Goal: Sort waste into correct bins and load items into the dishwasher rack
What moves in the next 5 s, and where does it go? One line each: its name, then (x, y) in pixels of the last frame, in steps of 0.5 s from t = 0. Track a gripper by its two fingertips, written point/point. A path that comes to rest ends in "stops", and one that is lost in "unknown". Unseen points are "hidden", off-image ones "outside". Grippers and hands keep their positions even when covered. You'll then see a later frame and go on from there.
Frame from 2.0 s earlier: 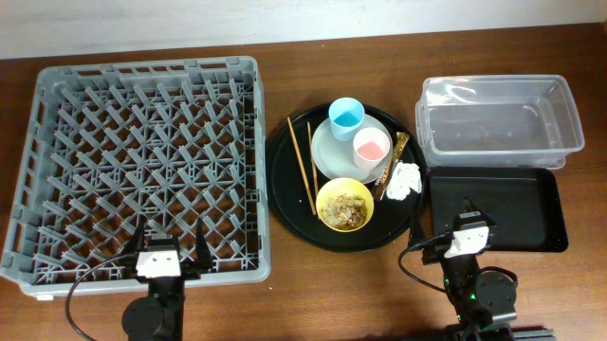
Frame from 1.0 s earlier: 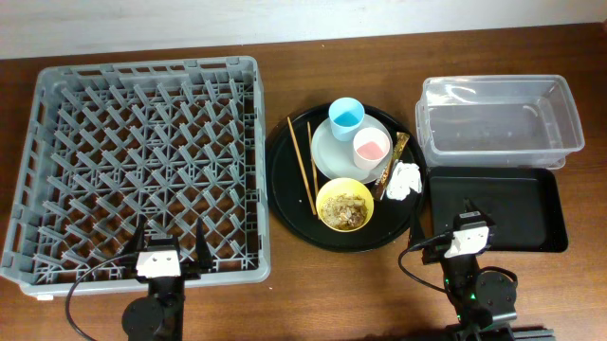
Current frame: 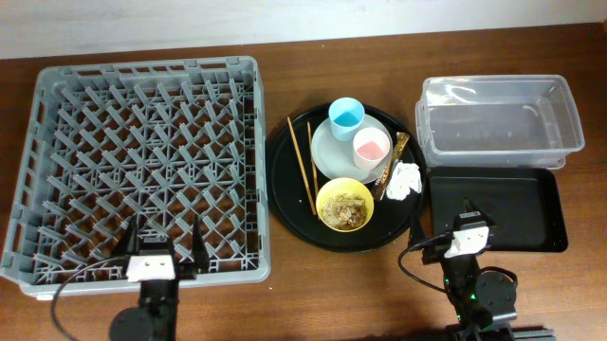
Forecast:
wooden chopstick: (302, 166) (302, 166) (302, 166) (302, 166) (302, 166) (302, 166) (302, 166) (280, 155) (253, 142) (243, 147) (246, 164)
robot's left gripper: (133, 217)/(191, 215) (123, 150)/(192, 167) (215, 102)/(225, 102) (296, 137)/(316, 138) (291, 154)/(310, 154) (297, 168)/(309, 168) (298, 174)/(308, 174) (301, 174)/(301, 174) (263, 129)/(263, 129) (241, 154)/(241, 154) (229, 159)/(248, 159)

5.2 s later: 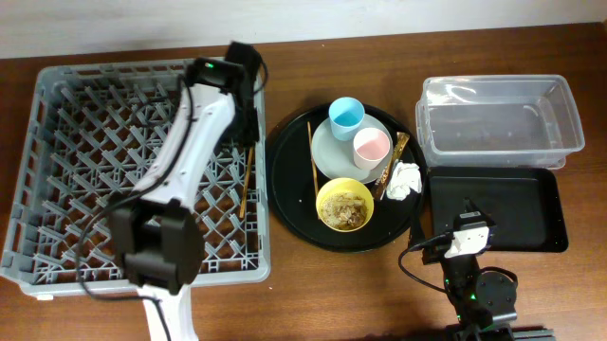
robot's left gripper: (220, 144)/(240, 143) (137, 125)/(191, 106) stops
robot's right gripper: (413, 207)/(462, 198) (413, 207)/(462, 198) (413, 207)/(462, 198) (434, 209)/(490, 203) (400, 198)/(426, 200) (401, 193)/(422, 198) (399, 190)/(417, 194) (390, 185)/(410, 187) (403, 197)/(403, 197) (464, 127)/(468, 129) (463, 132)/(508, 151)

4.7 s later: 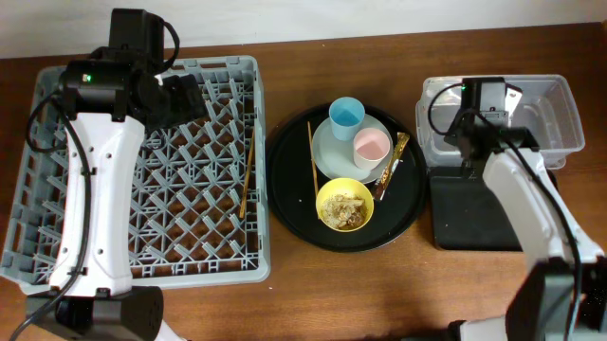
gold and brown wrapper: (392, 166) (392, 166) (392, 166) (392, 166) (394, 161) (406, 145) (480, 108) (517, 106) (515, 119) (517, 123) (518, 124)
robot's right gripper: (470, 129)/(489, 137) (447, 148)/(465, 156) (390, 195)/(403, 199) (382, 186)/(398, 191) (378, 193)/(394, 198) (395, 196)/(395, 196) (444, 143)/(444, 143) (470, 126)/(478, 132) (450, 124)/(484, 146) (446, 205)/(447, 205) (341, 232)/(355, 225)

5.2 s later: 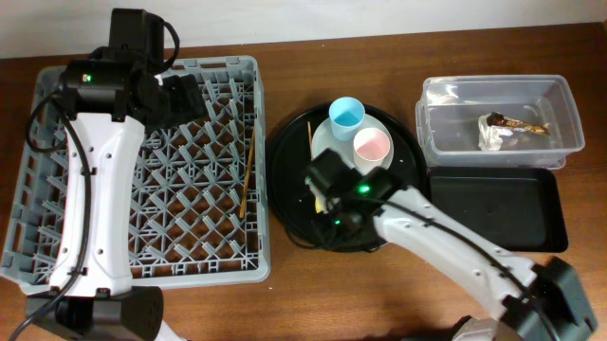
yellow bowl: (344, 205) hidden hidden hidden (356, 215) (407, 198) (472, 185) (485, 192) (470, 197) (470, 188) (468, 190)
food scraps: hidden hidden hidden hidden (356, 222) (405, 206) (471, 193) (490, 206) (480, 227) (473, 226) (471, 225)
robot's right gripper: (323, 236)/(340, 225) (315, 226)/(332, 215) (319, 228)/(329, 221) (325, 236)/(335, 229) (335, 235)/(335, 235) (339, 207)/(339, 207) (456, 177)/(456, 177) (466, 185)/(466, 186) (475, 189)/(475, 189) (480, 180)/(480, 180) (479, 181)/(479, 181)

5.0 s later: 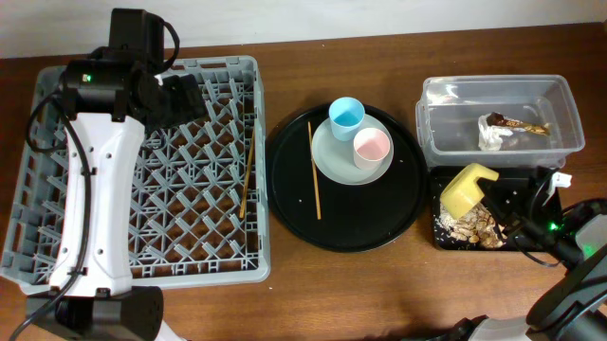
yellow bowl: (468, 190) (466, 192) (468, 177) (512, 208) (512, 209) (511, 210) (518, 210) (526, 195) (516, 185) (477, 196) (428, 200)
food scraps: (471, 225) (471, 225) (472, 224) (479, 223) (479, 223) (479, 223) (480, 223) (484, 225) stops
robot's right gripper: (479, 181)/(479, 181) (480, 180)/(480, 180) (498, 161)/(497, 163) (456, 168)/(456, 169) (489, 191)/(505, 197) (482, 204)/(497, 208) (488, 214)/(489, 214) (506, 170)/(506, 170) (513, 156)/(514, 157) (464, 188)/(465, 188) (365, 203)/(365, 203)

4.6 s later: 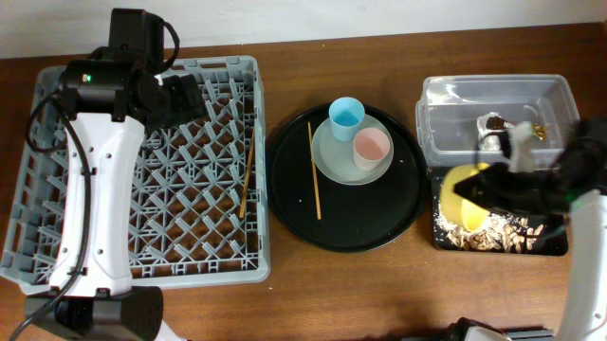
yellow bowl: (468, 196) (422, 201) (375, 205) (363, 207) stops
pink cup: (371, 148) (371, 148) (371, 148) (371, 148) (371, 148) (371, 148) (371, 148) (371, 146) (375, 135) (379, 124) (382, 127)
robot's right gripper: (450, 189)/(450, 189) (356, 206)/(356, 206) (339, 214)/(340, 213) (330, 213)/(347, 205) (364, 165)/(415, 162) (490, 182)/(507, 190) (389, 152)/(401, 153) (383, 154)/(392, 154) (381, 152)/(391, 153) (392, 149)/(392, 149) (417, 135)/(418, 135)

